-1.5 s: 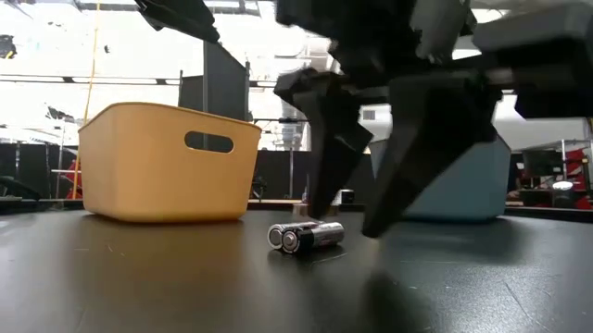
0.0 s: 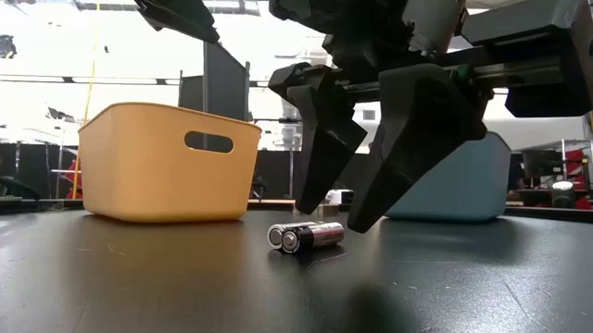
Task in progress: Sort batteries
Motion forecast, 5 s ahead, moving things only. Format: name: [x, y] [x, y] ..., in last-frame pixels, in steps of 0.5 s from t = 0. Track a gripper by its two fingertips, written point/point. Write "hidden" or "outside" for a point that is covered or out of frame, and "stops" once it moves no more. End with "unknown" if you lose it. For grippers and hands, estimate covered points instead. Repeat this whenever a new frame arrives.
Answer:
black and silver AA battery: [313, 237] [313, 237] [313, 237] [313, 237] [319, 237] [335, 240] [346, 244] [349, 244] [348, 245] [347, 240] [327, 110]
right gripper: [303, 213]/[356, 230] [303, 210]/[360, 230] [302, 207]/[364, 230] [301, 209]/[365, 235] [304, 219]/[367, 248] [316, 232]/[375, 257] [332, 244]/[380, 259] [344, 247]/[382, 259] [350, 249]/[376, 259] [349, 247]/[374, 255] [327, 117]/[343, 122]

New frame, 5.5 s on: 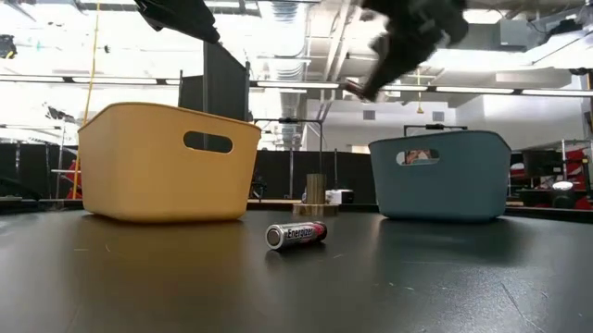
black and silver AA battery: [359, 92] [427, 130] hidden hidden hidden hidden hidden hidden hidden hidden hidden
silver Energizer AA battery: [296, 235] [296, 235] [296, 235] [296, 235] [296, 235] [296, 235] [297, 235] [296, 235] [297, 212] [309, 159] [360, 100]
right gripper: [361, 95]/[368, 98] [425, 132]/[430, 133] [397, 104]/[403, 107] [373, 57]/[367, 60] [323, 126]/[352, 128] [307, 174]/[338, 177] [301, 210]/[323, 214] [295, 238]/[310, 244] [295, 215]/[311, 220] [307, 162]/[318, 165] [358, 101]/[364, 102]

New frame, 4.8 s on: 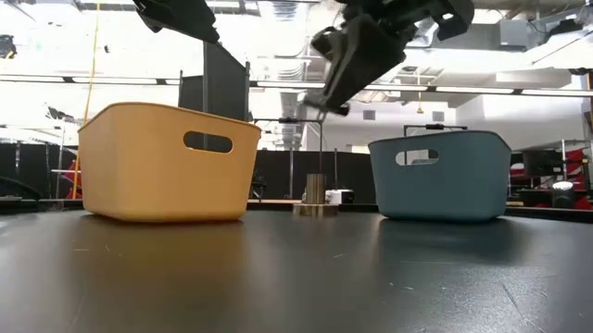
silver Energizer AA battery: [325, 105] [413, 91] [430, 129] hidden hidden hidden hidden hidden hidden hidden hidden
left gripper: [218, 41]/[215, 38] [218, 41]/[215, 38] [219, 39]/[216, 37] [217, 34]/[214, 31] outside outside [163, 31]/[161, 35] [170, 67]/[168, 70] [169, 75]/[167, 79] [157, 71]/[155, 74] [147, 73]/[145, 77]
right gripper: [322, 107]/[329, 109] [412, 91]/[417, 93] [428, 110]/[424, 112] [407, 71]/[411, 75] outside outside [489, 50]/[489, 46] [471, 58]/[471, 54] [462, 75]/[462, 72] [471, 78]/[471, 75] [468, 80]/[468, 77]

